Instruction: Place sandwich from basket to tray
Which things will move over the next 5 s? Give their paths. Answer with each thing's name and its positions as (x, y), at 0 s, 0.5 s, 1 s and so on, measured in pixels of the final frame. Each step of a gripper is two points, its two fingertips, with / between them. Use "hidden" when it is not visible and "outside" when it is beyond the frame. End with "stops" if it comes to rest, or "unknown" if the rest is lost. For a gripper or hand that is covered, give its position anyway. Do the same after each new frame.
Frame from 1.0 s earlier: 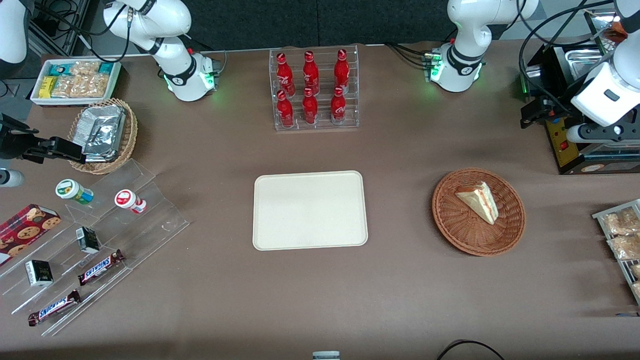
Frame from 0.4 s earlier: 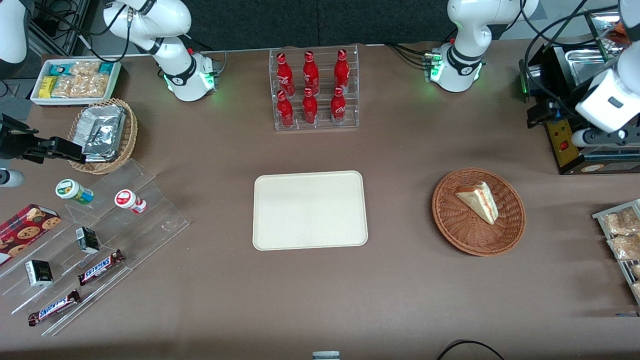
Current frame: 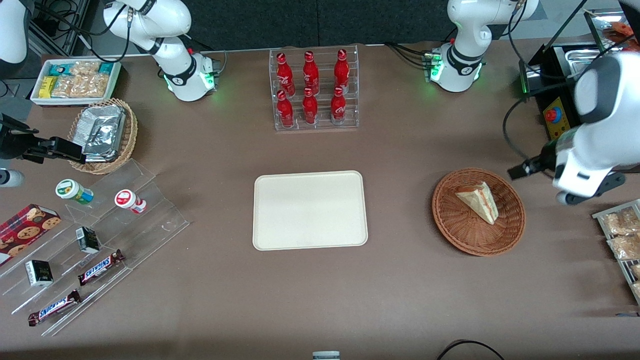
triangular sandwich: (479, 201) (479, 202) (479, 202) (479, 203) (476, 204) (473, 205) (475, 198) (440, 193) (392, 199) (355, 205) (337, 208)
gripper: (513, 172)/(545, 157) (495, 197)/(515, 176) (483, 200)/(500, 180) (478, 198)/(493, 178) (475, 196)/(488, 177) (473, 193)/(477, 187) (473, 183)/(476, 180) (439, 170)/(443, 168) (390, 172)/(394, 171) (354, 183)/(358, 182) (336, 190)/(340, 189)

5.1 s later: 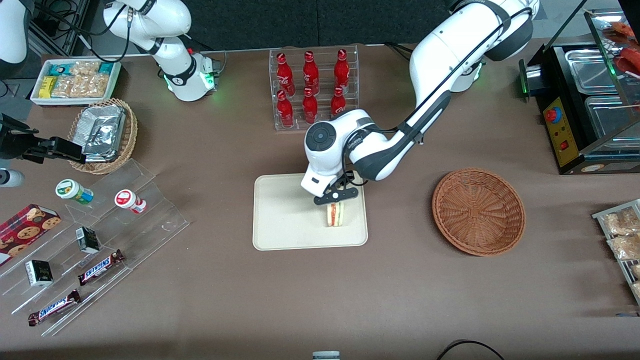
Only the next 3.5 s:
gripper: (334, 190)/(337, 189) (330, 192)/(333, 191) (323, 198)/(342, 193) (341, 198)/(368, 185) (408, 180)/(442, 167) (483, 151)/(524, 145) (523, 122)/(566, 120) (545, 99)/(588, 98)

